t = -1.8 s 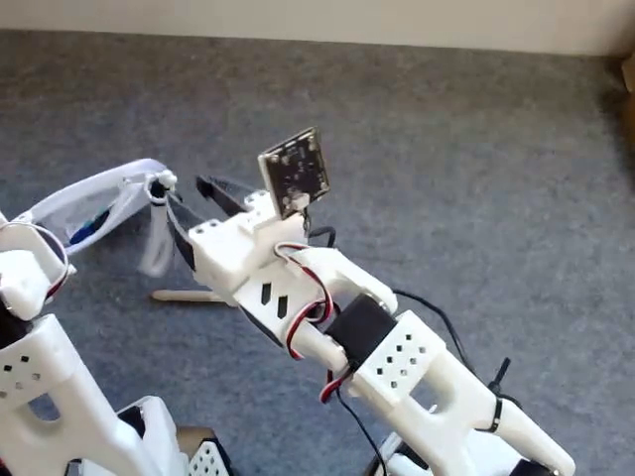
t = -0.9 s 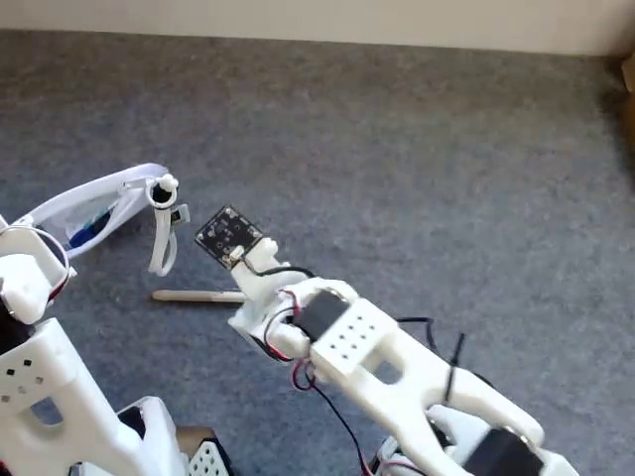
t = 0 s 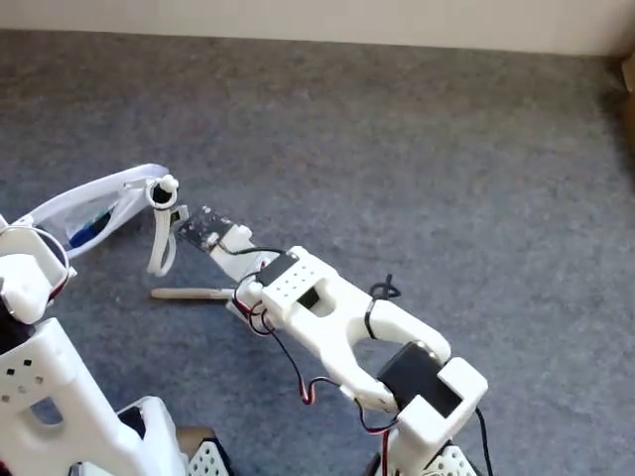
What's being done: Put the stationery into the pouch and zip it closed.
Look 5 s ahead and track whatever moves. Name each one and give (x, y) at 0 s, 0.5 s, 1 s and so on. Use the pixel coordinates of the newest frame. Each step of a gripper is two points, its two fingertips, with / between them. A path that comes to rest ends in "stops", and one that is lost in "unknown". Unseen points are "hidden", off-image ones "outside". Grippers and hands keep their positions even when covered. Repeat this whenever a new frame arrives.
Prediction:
translucent white mesh zipper pouch: (92, 210) (92, 210) (92, 210) (92, 211) (90, 210) (87, 207) (95, 207) (132, 206) (166, 206) (188, 211) (210, 215)
beige pen: (217, 295) (280, 287) (326, 282) (339, 281) (340, 281) (339, 279) (336, 274) (338, 272) (337, 262) (323, 222) (309, 182)
blue and black marker: (88, 231) (88, 231) (88, 231) (88, 231) (87, 231) (85, 229) (93, 227) (133, 216) (169, 208) (191, 214) (213, 220)
green and white marker: (92, 222) (92, 222) (92, 222) (92, 223) (91, 222) (89, 220) (94, 219) (120, 214) (146, 210) (172, 212) (198, 215)
left gripper: (29, 251)/(37, 255) (29, 251)/(37, 255) (29, 251)/(37, 255) (28, 252)/(36, 256) (27, 252)/(35, 256) (26, 250)/(34, 254) (33, 248)/(41, 252) (69, 237)/(77, 241) (101, 228)/(109, 232) (123, 226)/(131, 230) (144, 225)/(152, 228)
right gripper: (256, 301)/(267, 288) (307, 298)/(317, 288) (344, 296)/(354, 288) (346, 295)/(361, 282) (330, 287)/(349, 271) (326, 277)/(338, 268) (329, 275)/(339, 267) (330, 274)/(341, 265) (327, 264)/(340, 255) (313, 221)/(330, 213) (298, 178)/(319, 171)

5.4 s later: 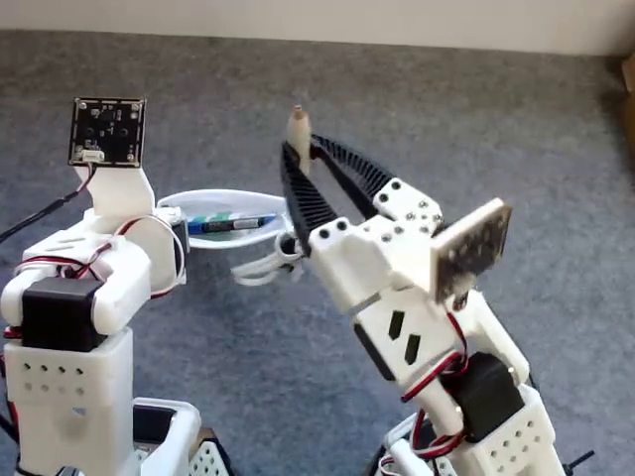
beige pen: (299, 151) (285, 160) (271, 169) (257, 180) (245, 199) (232, 218) (222, 233) stops
right gripper: (286, 144)/(311, 138) (273, 151)/(298, 144) (260, 158)/(286, 151) (250, 167)/(277, 158) (250, 182)/(283, 168) (251, 197)/(290, 178) (255, 217)/(299, 192) (278, 253)/(321, 226) (276, 263)/(314, 239) (274, 261)/(304, 239) (272, 263)/(295, 252)

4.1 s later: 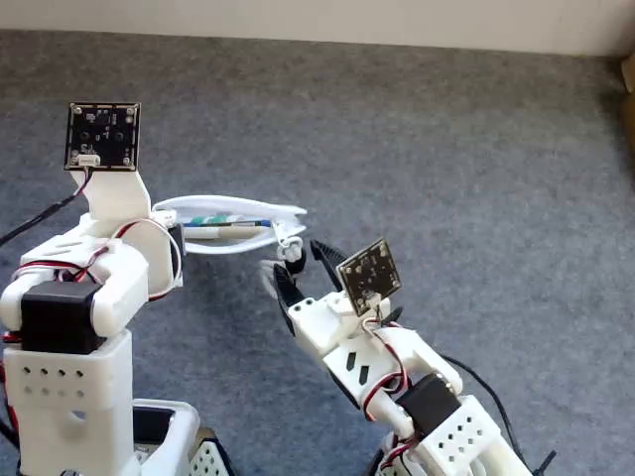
translucent white mesh zipper pouch: (228, 224) (228, 224) (229, 225) (234, 228) (252, 233) (298, 243) (343, 253) (368, 256) (365, 249) (370, 246) (374, 244)
beige pen: (220, 233) (220, 233) (221, 233) (229, 236) (252, 240) (297, 245) (342, 249) (372, 251) (379, 247) (382, 244) (386, 242)
blue and black marker: (226, 224) (226, 224) (226, 224) (227, 225) hidden hidden hidden (342, 256) hidden (333, 238) (337, 240)
green and white marker: (213, 219) (213, 219) (214, 219) (218, 219) (234, 218) (282, 224) (330, 230) (359, 231) (359, 226) (360, 225) (364, 224)
left gripper: (158, 226)/(166, 229) (158, 226)/(166, 229) (158, 226)/(166, 229) (165, 224)/(173, 227) (188, 221)/(196, 225) (238, 227)/(246, 232) (288, 233)/(295, 238) (310, 233)/(318, 245) (294, 232)/(306, 253) (299, 254)/(305, 261) (317, 257)/(322, 264)
right gripper: (275, 264)/(312, 241) (274, 260)/(303, 239) (274, 265)/(296, 253) (287, 285)/(308, 272) (301, 313)/(320, 301) (303, 324)/(320, 311) (305, 335)/(320, 321) (316, 331)/(331, 319) (338, 308)/(353, 301) (346, 303)/(361, 298) (361, 297)/(376, 291)

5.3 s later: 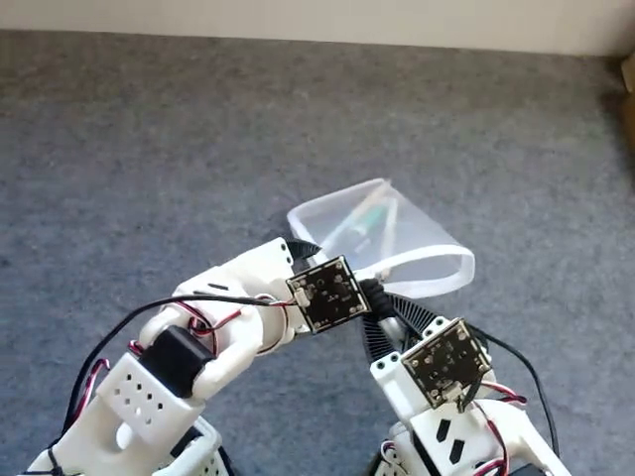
translucent white mesh zipper pouch: (378, 241) (379, 236) (388, 237) (383, 225) (375, 224) (350, 236) (330, 246) (324, 244) (318, 242) (316, 238) (316, 236)
beige pen: (389, 239) (390, 234) (397, 233) (391, 218) (382, 215) (358, 224) (338, 234) (331, 231) (324, 227) (321, 224) (321, 222)
blue and black marker: (340, 239) (343, 236) (352, 234) (352, 226) (345, 225) (320, 235) (305, 245) hidden hidden hidden hidden
green and white marker: (367, 223) (368, 219) (373, 217) (371, 208) (362, 208) (334, 220) (317, 227) (314, 224) (311, 221) stops
left gripper: (322, 248)/(328, 258) (331, 245)/(335, 255) (349, 260)/(352, 268) (344, 253)/(346, 260) (335, 251)/(337, 259) (312, 266)/(314, 274) (293, 280)/(296, 289) (284, 278)/(289, 287) (275, 276)/(282, 285) (275, 272)/(281, 280) (277, 270)/(283, 278)
right gripper: (363, 297)/(378, 292) (363, 297)/(378, 292) (364, 297)/(379, 292) (422, 265)/(437, 259) (437, 247)/(452, 239) (447, 243)/(467, 231) (444, 265)/(475, 236) (398, 301)/(433, 261) (352, 338)/(392, 286) (308, 359)/(352, 300) (292, 335)/(344, 277)

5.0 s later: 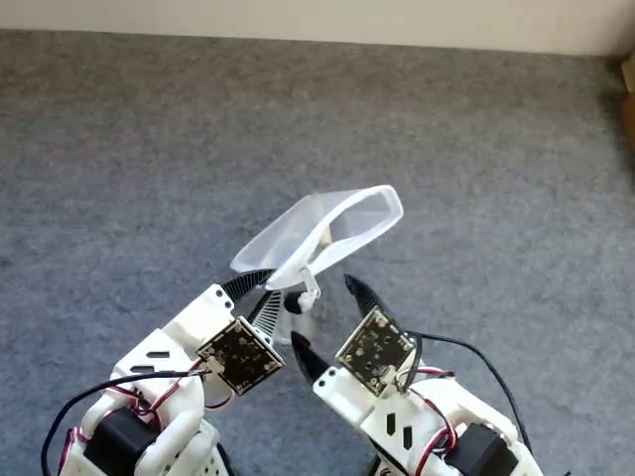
translucent white mesh zipper pouch: (316, 236) (316, 236) (316, 236) (317, 236) (320, 238) (332, 232) (341, 227) stops
beige pen: (321, 222) (321, 222) (321, 222) (322, 222) (325, 223) (336, 216) (344, 212) (341, 215) (342, 218) (343, 220) (342, 215)
left gripper: (277, 270)/(283, 278) (277, 270)/(283, 278) (277, 270)/(283, 278) (278, 270)/(283, 278) (282, 271)/(286, 279) (271, 267)/(276, 272) (274, 270)/(289, 284) (296, 273)/(323, 300) (306, 260)/(331, 287) (316, 248)/(339, 273) (325, 246)/(336, 260)
right gripper: (292, 332)/(345, 275) (290, 308)/(322, 279) (298, 293)/(319, 282) (317, 286)/(347, 260) (331, 279)/(351, 261) (354, 266)/(372, 251) (358, 262)/(375, 250) (343, 268)/(361, 257) (342, 271)/(359, 260) stops

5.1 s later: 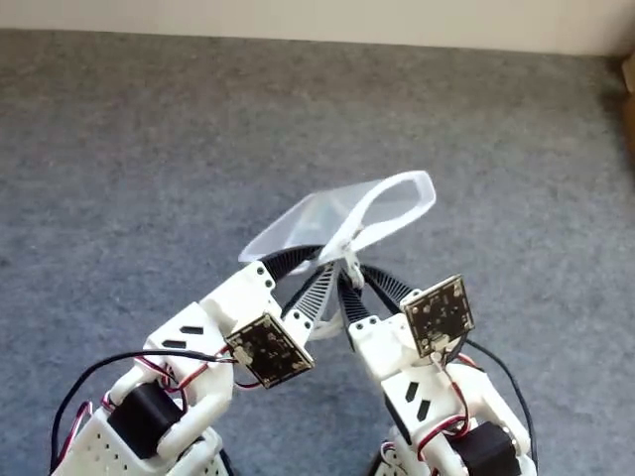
translucent white mesh zipper pouch: (337, 225) (336, 226) (338, 224) (340, 221) (339, 223) (336, 227) (326, 225) stops
left gripper: (326, 246)/(335, 258) (323, 252)/(331, 262) (326, 254)/(333, 264) (327, 254)/(333, 264) (323, 255)/(329, 264) (317, 257)/(323, 266) (294, 259)/(301, 267) stops
right gripper: (339, 272)/(356, 264) (344, 271)/(360, 263) (368, 257)/(386, 245) (380, 250)/(400, 236) (370, 266)/(388, 255) (347, 290)/(364, 282) (380, 243)/(390, 238) (345, 287)/(373, 267) (314, 290)/(343, 265) (305, 285)/(325, 273) (317, 277)/(330, 270)

